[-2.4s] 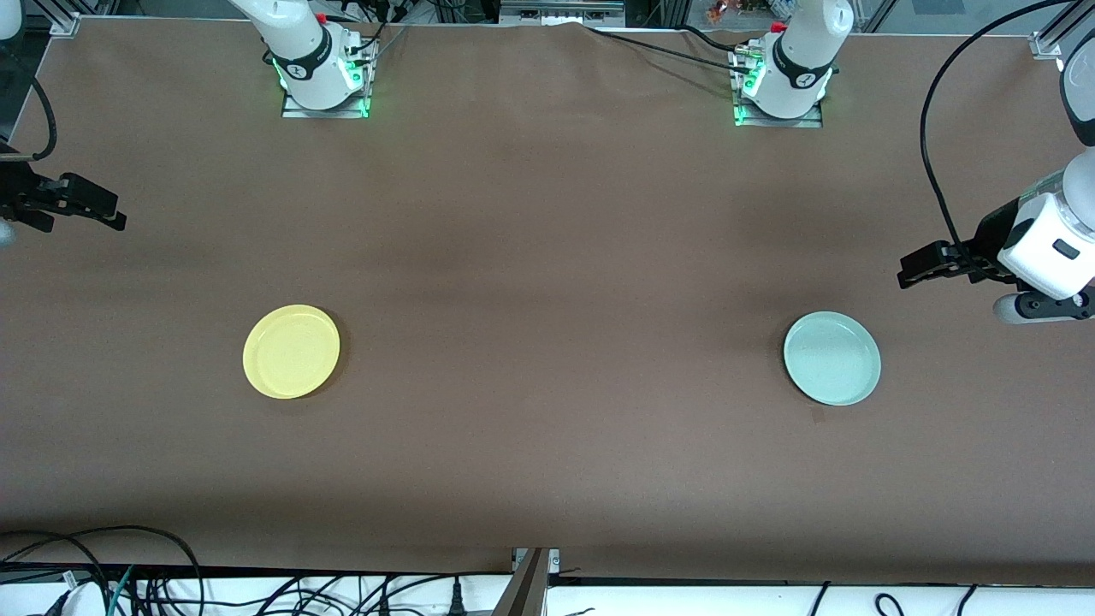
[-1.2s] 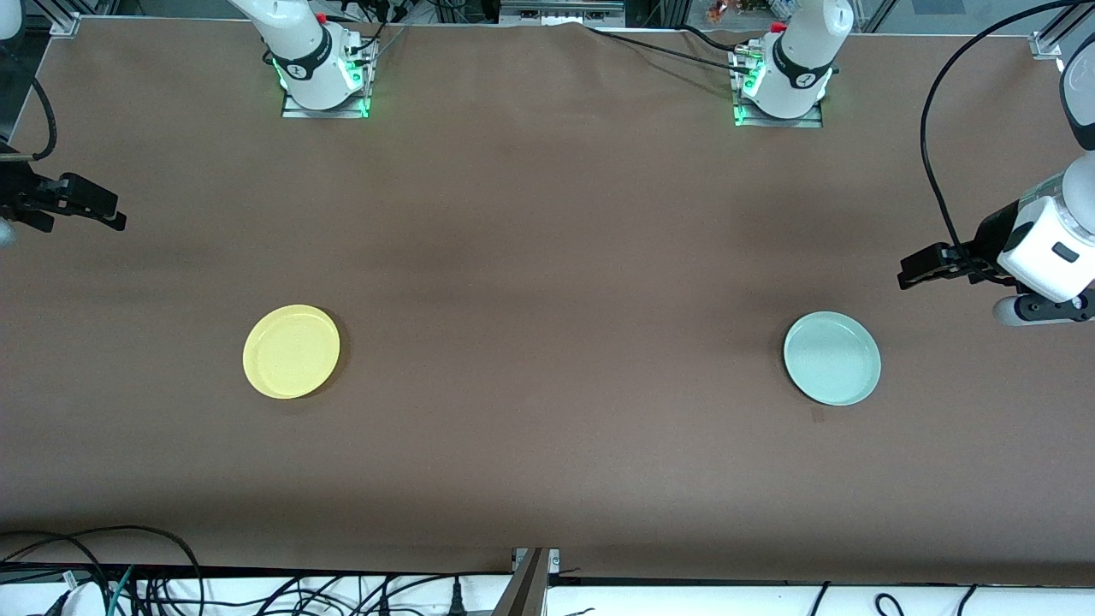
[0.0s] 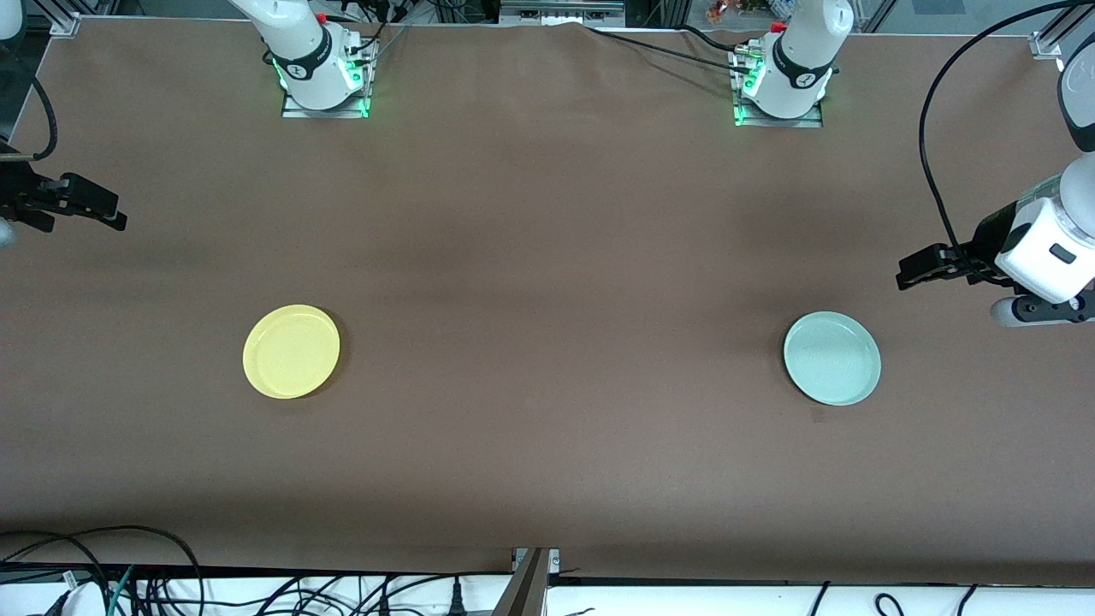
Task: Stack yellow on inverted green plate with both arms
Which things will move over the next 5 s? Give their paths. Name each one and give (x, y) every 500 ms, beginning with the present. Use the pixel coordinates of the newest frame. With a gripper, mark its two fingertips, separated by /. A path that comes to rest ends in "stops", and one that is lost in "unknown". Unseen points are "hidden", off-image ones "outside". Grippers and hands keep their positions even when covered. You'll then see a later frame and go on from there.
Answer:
robot's left gripper: (901, 282)/(965, 278) (902, 284)/(966, 279) (914, 287)/(977, 282) (951, 296)/(1010, 288) (938, 327)/(990, 322) (904, 349)/(948, 348) (895, 359)/(931, 359) (884, 365)/(918, 364) (868, 374)/(903, 374) (868, 375)/(895, 376) (870, 376)/(882, 377)

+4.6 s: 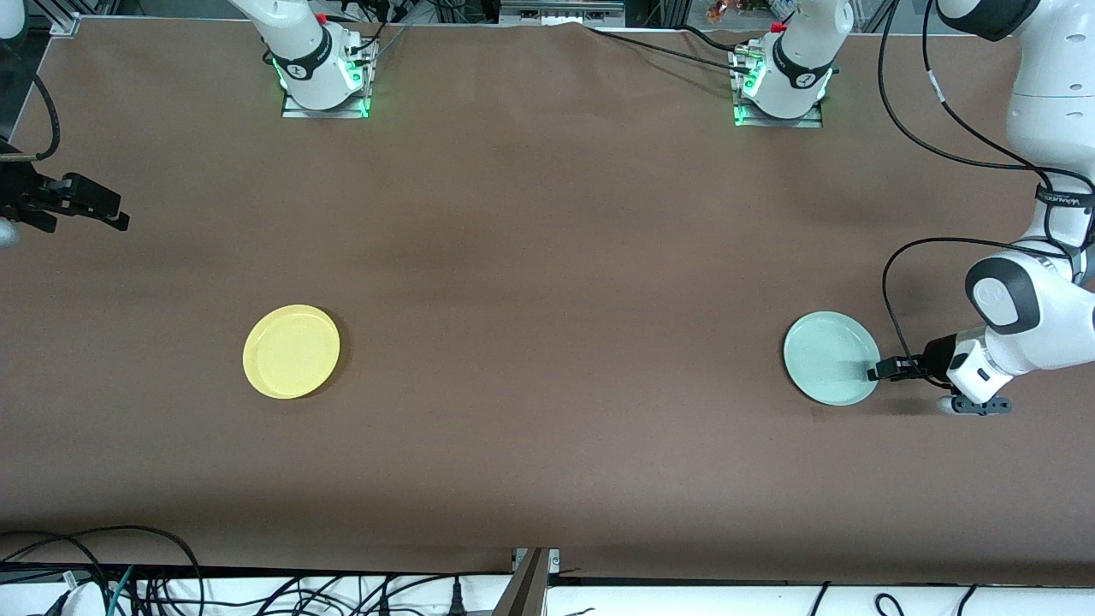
green plate: (832, 358) (832, 358) (830, 375) (827, 382) (821, 389) (805, 390) (780, 400) (717, 412) (664, 422) (647, 412) (634, 398)
robot's left gripper: (869, 376)/(890, 377) (871, 376)/(881, 377) (875, 378)/(876, 378) (874, 380)/(875, 381) (872, 389)/(873, 390) (858, 395)/(859, 395) (836, 413)/(837, 413) (768, 423)/(769, 423) (703, 422)/(704, 423) (675, 411)/(676, 411) (644, 389)/(645, 389)

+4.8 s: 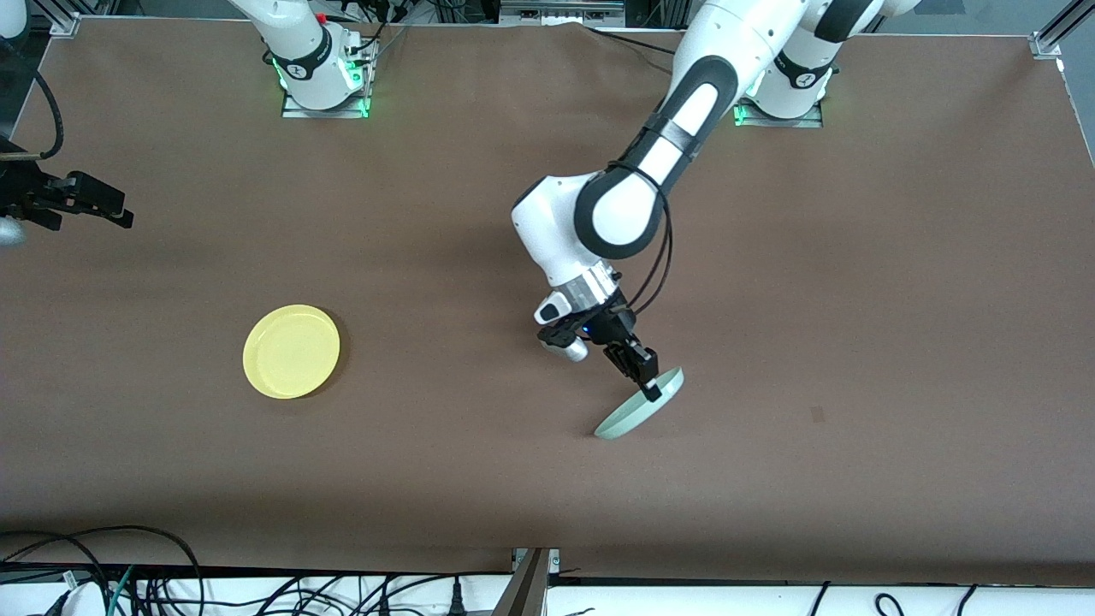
green plate: (640, 404) (627, 392) (610, 374) (600, 361) (616, 386) stops
yellow plate: (291, 351) (291, 351) (291, 351) (291, 351) (291, 351) (291, 351) (291, 351) (291, 351) (297, 351) (368, 357) (438, 363)
robot's left gripper: (657, 398)/(658, 398) (634, 378)/(634, 378) (597, 341)/(597, 341) (575, 318)/(576, 318) (549, 294)/(551, 295) (574, 331)/(605, 331) (688, 349)/(751, 353) (855, 323)/(919, 325) (895, 279)/(958, 277) (890, 281)/(951, 279) (903, 284)/(965, 283)
robot's right gripper: (61, 223)/(127, 221) (60, 223)/(126, 221) (61, 223)/(126, 221) (61, 223)/(126, 221) (58, 225)/(123, 224) (63, 234)/(127, 234) (82, 254)/(142, 255) (158, 332)/(206, 334) (223, 356)/(251, 361) (247, 357)/(251, 358) (316, 371)/(318, 371)

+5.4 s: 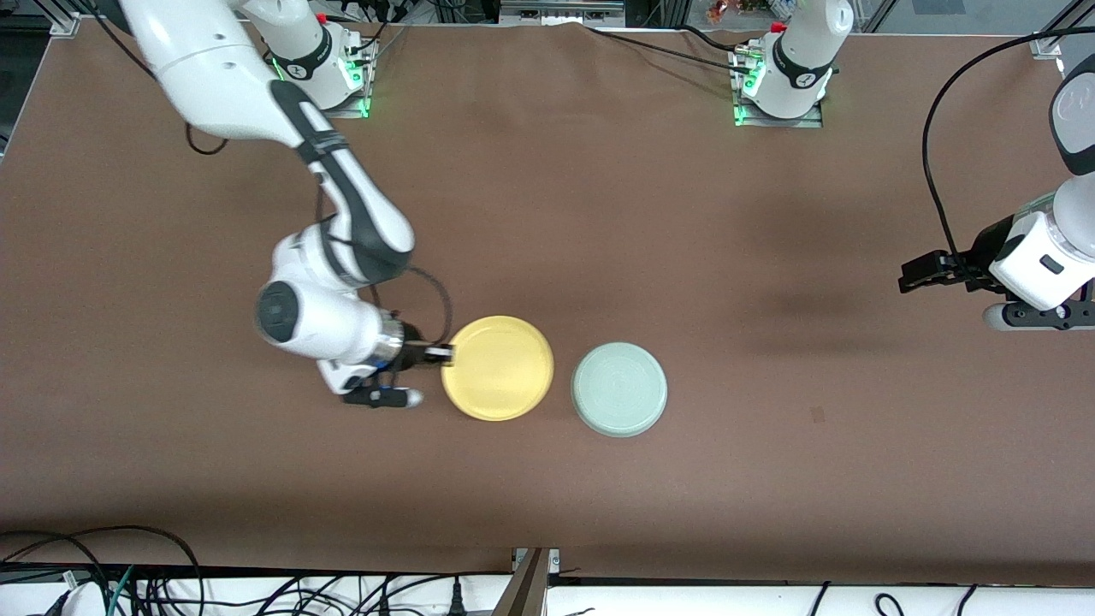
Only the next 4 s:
yellow plate: (498, 368) (592, 366) (622, 369) (621, 379) stops
robot's right gripper: (448, 362)/(449, 363) (557, 359)/(558, 359) (578, 361)/(579, 361) (575, 366)/(578, 366) (560, 364)/(587, 368) (462, 350)/(513, 359) (272, 349)/(331, 356) (117, 292)/(185, 293) (107, 241)/(173, 239)

